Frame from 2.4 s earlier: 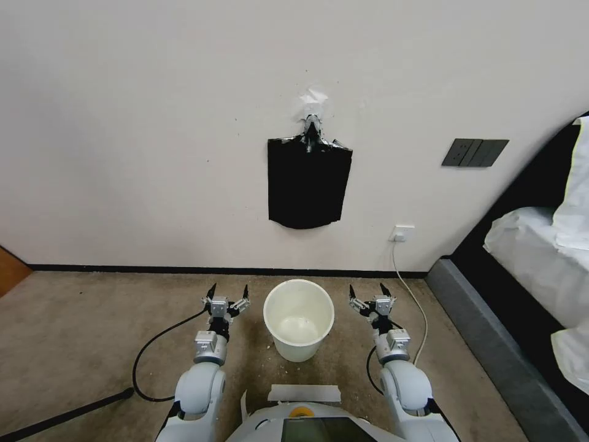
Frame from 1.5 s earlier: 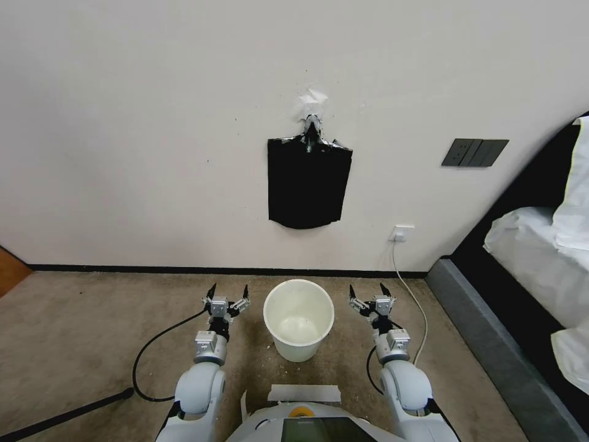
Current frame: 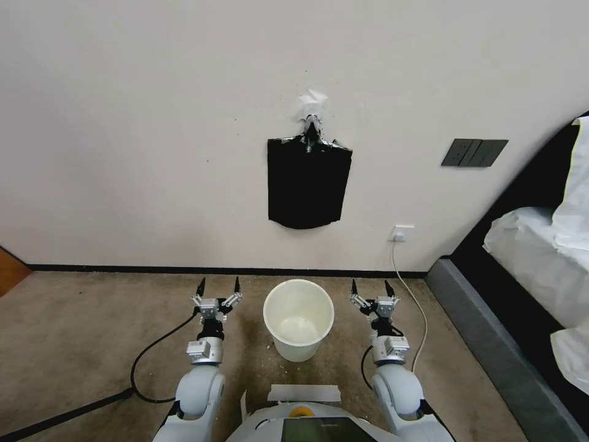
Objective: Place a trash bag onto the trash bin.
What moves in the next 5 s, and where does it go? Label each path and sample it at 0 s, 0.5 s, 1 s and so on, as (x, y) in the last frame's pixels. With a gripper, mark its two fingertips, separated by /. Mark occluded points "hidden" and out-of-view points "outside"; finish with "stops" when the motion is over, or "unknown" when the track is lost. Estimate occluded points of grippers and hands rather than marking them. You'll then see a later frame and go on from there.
robot's left gripper: (206, 280)/(238, 278) (214, 281)/(246, 282) (205, 280)/(237, 280) (198, 282)/(231, 282) (196, 283)/(229, 282) (191, 282)/(225, 281) stops
robot's right gripper: (384, 281)/(353, 280) (379, 269)/(347, 271) (339, 217)/(315, 215) (315, 175)/(297, 161) (322, 150)/(312, 126) (315, 143)/(303, 119) (313, 149)/(301, 127) (311, 145)/(301, 121) (310, 137)/(304, 119) (309, 131)/(308, 128) (309, 133)/(309, 133)

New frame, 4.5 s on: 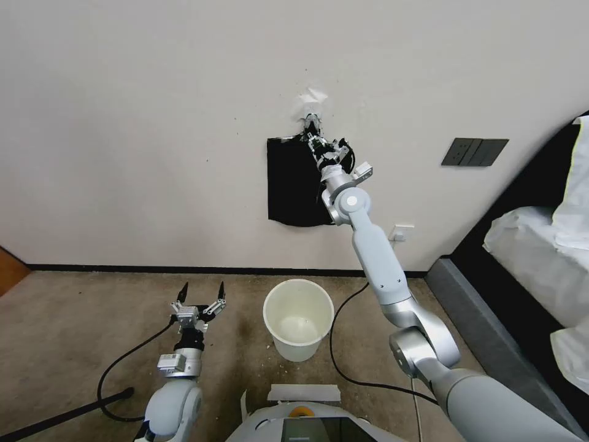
black plastic trash bag: (308, 180) (308, 180) (308, 180) (308, 180) (308, 181) (307, 183) (305, 186) stops
robot's left gripper: (188, 284)/(222, 283) (188, 285)/(222, 284) (191, 285)/(225, 283) (196, 284)/(230, 283) (198, 285)/(232, 284) (201, 281)/(235, 281) (206, 271)/(241, 274) (211, 268)/(247, 273) (226, 253)/(262, 265) (247, 202)/(281, 225) (275, 186)/(303, 213)
robot's right gripper: (309, 131)/(308, 128) (309, 133)/(309, 133) (308, 170)/(308, 170) (303, 195)/(303, 195) (299, 220)/(299, 220) (299, 235)/(299, 235) (300, 251)/(300, 251) (300, 264)/(300, 264) (300, 256)/(300, 256) (304, 244)/(304, 244) (305, 244)/(305, 244)

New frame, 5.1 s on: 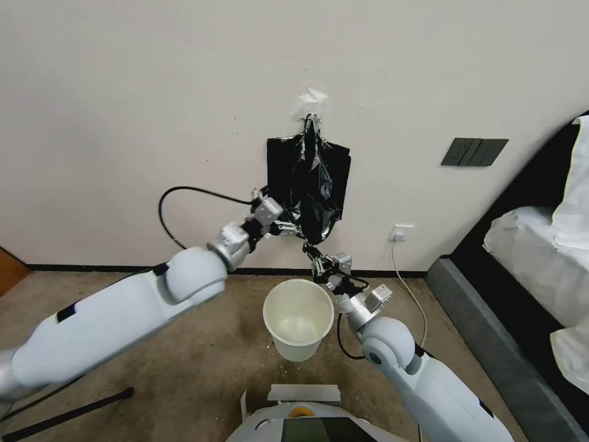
black plastic trash bag: (308, 190) (309, 190) (308, 187) (305, 184) (304, 184) (303, 186) (303, 185) (304, 185) (304, 188) (303, 205) (302, 223)
robot's left gripper: (278, 188)/(306, 215) (282, 187)/(308, 210) (279, 188)/(294, 200) (273, 194)/(274, 195) (274, 186)/(274, 186) (275, 188)/(275, 188) (277, 184)/(277, 184) (274, 181)/(274, 181) (265, 191)/(265, 191) (267, 209)/(267, 209) (267, 217)/(267, 217)
robot's right gripper: (306, 244)/(306, 244) (308, 243)/(308, 243) (307, 241)/(307, 241) (306, 240)/(306, 240) (331, 232)/(322, 235) (347, 201)/(320, 218) (330, 186)/(306, 209) (330, 193)/(324, 199) (329, 185)/(329, 185) (328, 217)/(328, 217) (330, 224)/(330, 224)

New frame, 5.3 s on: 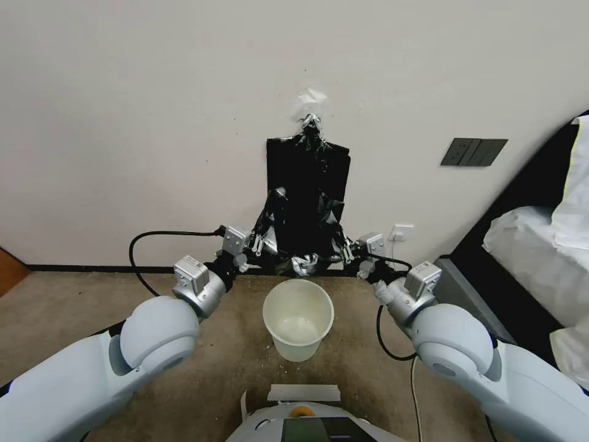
black plastic trash bag: (302, 234) (301, 250) (301, 266) (303, 281) (307, 292) (304, 303) (304, 311) (303, 317) (301, 324) (297, 326) (296, 321)
robot's left gripper: (270, 224)/(270, 224) (274, 238)/(274, 238) (270, 246)/(270, 246) (279, 261)/(279, 261) (276, 278)/(276, 278) (276, 294)/(276, 294) (275, 306)/(275, 306) (268, 320)/(268, 320) (265, 333)/(265, 333) (260, 329)/(261, 329) (254, 318)/(254, 318)
robot's right gripper: (333, 235)/(333, 235) (346, 243)/(346, 243) (343, 249)/(343, 249) (341, 277)/(341, 277) (338, 291)/(338, 291) (327, 303)/(326, 303) (332, 315)/(332, 315) (334, 326)/(334, 326) (329, 335)/(329, 335) (325, 334)/(325, 334) (331, 327)/(331, 327)

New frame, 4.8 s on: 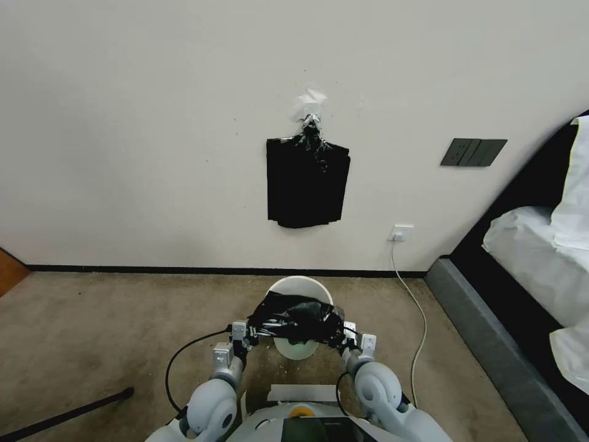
white round trash bin: (298, 316) (298, 317) (298, 317) (298, 317) (298, 317) (298, 317) (298, 317) (296, 318) (302, 311) (301, 299) (300, 305)
robot's left gripper: (255, 318)/(255, 318) (249, 321)/(258, 321) (235, 321)/(260, 324) (204, 307)/(238, 309) (213, 304)/(248, 310) (201, 310)/(238, 315) (202, 308)/(239, 315) (202, 309)/(239, 315) (205, 308)/(242, 312) (205, 303)/(242, 306) (196, 296)/(233, 298)
robot's right gripper: (330, 328)/(330, 328) (336, 333)/(329, 332) (356, 342)/(332, 341) (347, 302)/(320, 316) (333, 272)/(313, 287) (311, 276)/(299, 293) (308, 282)/(301, 292) (303, 287)/(302, 288) (313, 285)/(312, 286) (324, 279)/(323, 279) (335, 293)/(334, 293)

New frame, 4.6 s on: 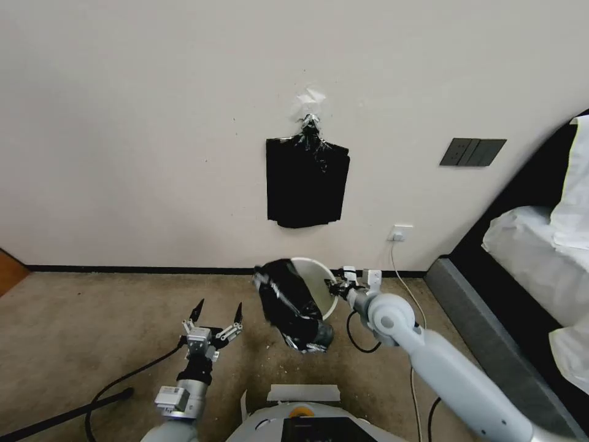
black plastic trash bag: (292, 306) (290, 317) (288, 326) (290, 323) stops
white round trash bin: (301, 296) (300, 307) (299, 317) stops
robot's left gripper: (204, 301)/(240, 304) (194, 296)/(231, 298) (195, 300)/(232, 301) (198, 302)/(235, 303) (205, 301)/(241, 302) (198, 301)/(235, 301) (192, 300)/(229, 300) (198, 299)/(234, 300) (226, 309)/(258, 309) (249, 308)/(278, 308) (262, 312)/(286, 310)
robot's right gripper: (328, 278)/(327, 278) (332, 299)/(331, 299) (328, 307)/(327, 306) (343, 298)/(327, 297) (320, 283)/(293, 297) (293, 290)/(269, 309) (294, 291)/(281, 305) (296, 292)/(294, 295) (290, 290)/(290, 290) (295, 287)/(295, 287) (297, 286)/(297, 286)

